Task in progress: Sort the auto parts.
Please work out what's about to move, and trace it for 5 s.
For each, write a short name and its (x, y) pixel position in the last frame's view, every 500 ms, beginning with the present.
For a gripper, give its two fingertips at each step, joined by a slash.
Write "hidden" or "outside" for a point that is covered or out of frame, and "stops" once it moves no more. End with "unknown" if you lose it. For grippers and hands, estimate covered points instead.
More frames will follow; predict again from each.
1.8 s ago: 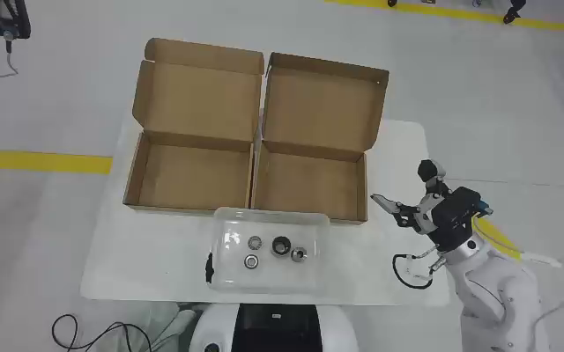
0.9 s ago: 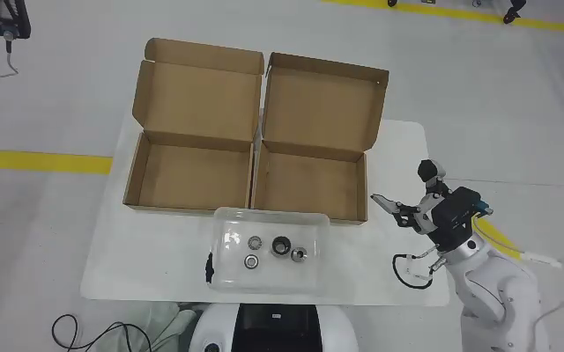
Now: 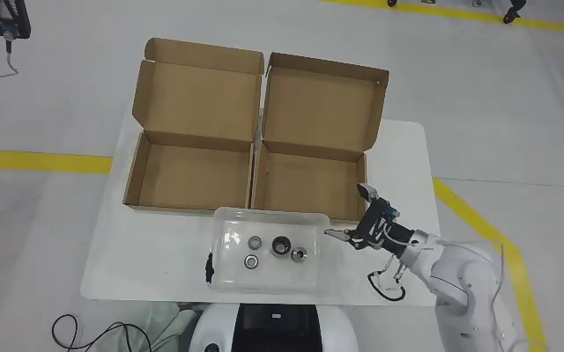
robot's right gripper: (325, 237)/(358, 185) (302, 258)/(324, 203) (290, 268)/(305, 210) (290, 268)/(305, 210) (290, 267)/(305, 210) (286, 277)/(293, 219) (281, 277)/(285, 221) (279, 273)/(281, 224) (277, 272)/(278, 228) (275, 263)/(276, 237) (271, 259)/(271, 240)

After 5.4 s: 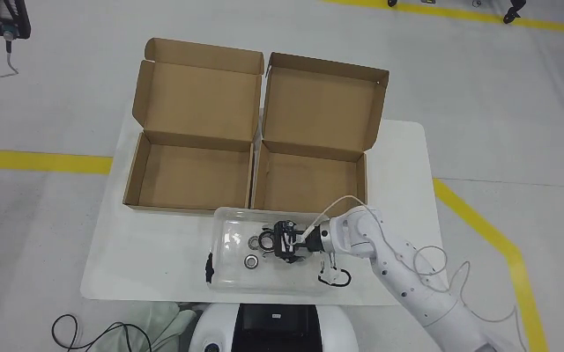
large dark splined metal sleeve: (268, 241) (264, 221) (278, 195) (286, 158) (306, 153) (326, 149) (325, 146) (313, 143) (293, 141) (278, 158) (276, 164)
robot's right gripper: (264, 257)/(263, 236) (259, 237)/(259, 215) (270, 213)/(272, 188) (275, 177)/(280, 147) (283, 180)/(291, 147) (314, 170)/(325, 138) (320, 169)/(331, 138) (302, 154)/(311, 128) (283, 156)/(288, 136) (274, 174)/(277, 156) (269, 179)/(271, 161)

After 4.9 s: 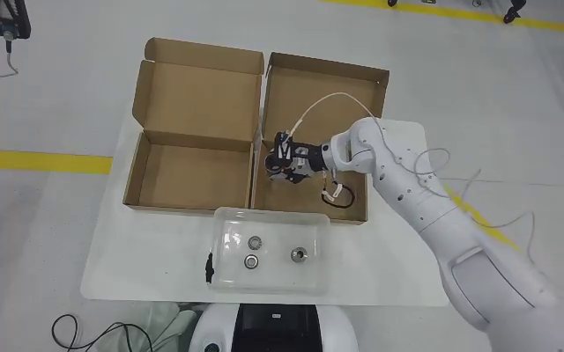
large dark splined metal sleeve: (275, 164) (279, 166) (283, 169) (286, 172) (286, 174) stops
robot's right gripper: (271, 179)/(272, 162) (273, 176)/(278, 159) (278, 183)/(283, 168) (277, 183)/(283, 168) (276, 190)/(288, 163) (276, 191)/(292, 149) (280, 207)/(297, 155) (289, 230)/(308, 171) stops

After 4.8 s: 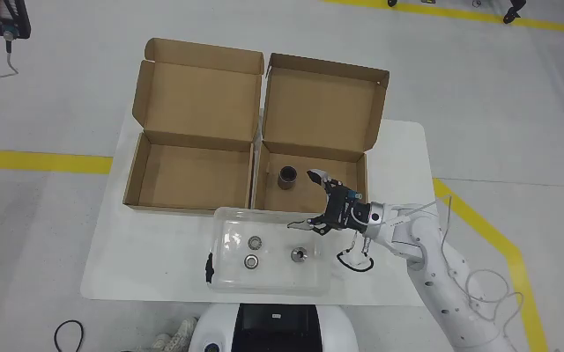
small silver metal cylinder: (299, 255) (299, 255) (299, 255) (299, 255) hidden hidden hidden hidden hidden hidden (271, 227)
robot's right gripper: (289, 231)/(308, 171) (289, 231)/(308, 171) (289, 231)/(308, 171) (286, 236)/(303, 175) (282, 266)/(287, 206) (284, 271)/(286, 230) (293, 278)/(296, 231) (294, 279)/(295, 237) (296, 264)/(297, 246) (284, 257)/(284, 248) (262, 236)/(262, 226)

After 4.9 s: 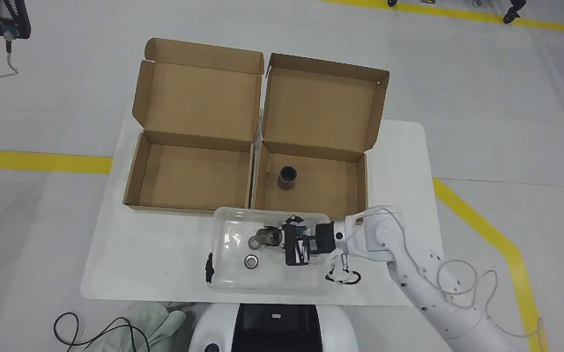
small silver metal cylinder: (268, 237) (282, 190) (297, 144) (308, 112) (305, 139) (304, 165) (299, 156) (311, 153) (316, 161) (313, 169) (310, 177)
robot's right gripper: (265, 246)/(265, 236) (266, 202)/(267, 190) (282, 154)/(283, 138) (305, 127)/(307, 108) (298, 155)/(300, 140) (301, 177)/(302, 164) (292, 157)/(295, 148) (303, 159)/(307, 152) (315, 170)/(319, 165) (303, 178)/(307, 173) (304, 180)/(308, 176)

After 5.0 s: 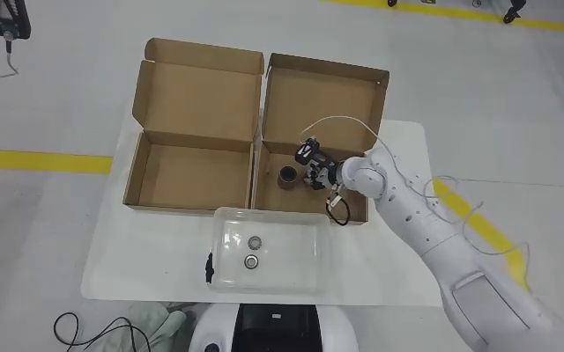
robot's right gripper: (304, 180)/(308, 176) (297, 188)/(316, 164) (291, 193)/(313, 156) (281, 216)/(291, 162) (265, 254)/(272, 194) (250, 267)/(255, 219) (247, 254)/(254, 224) (251, 254)/(257, 228) stops

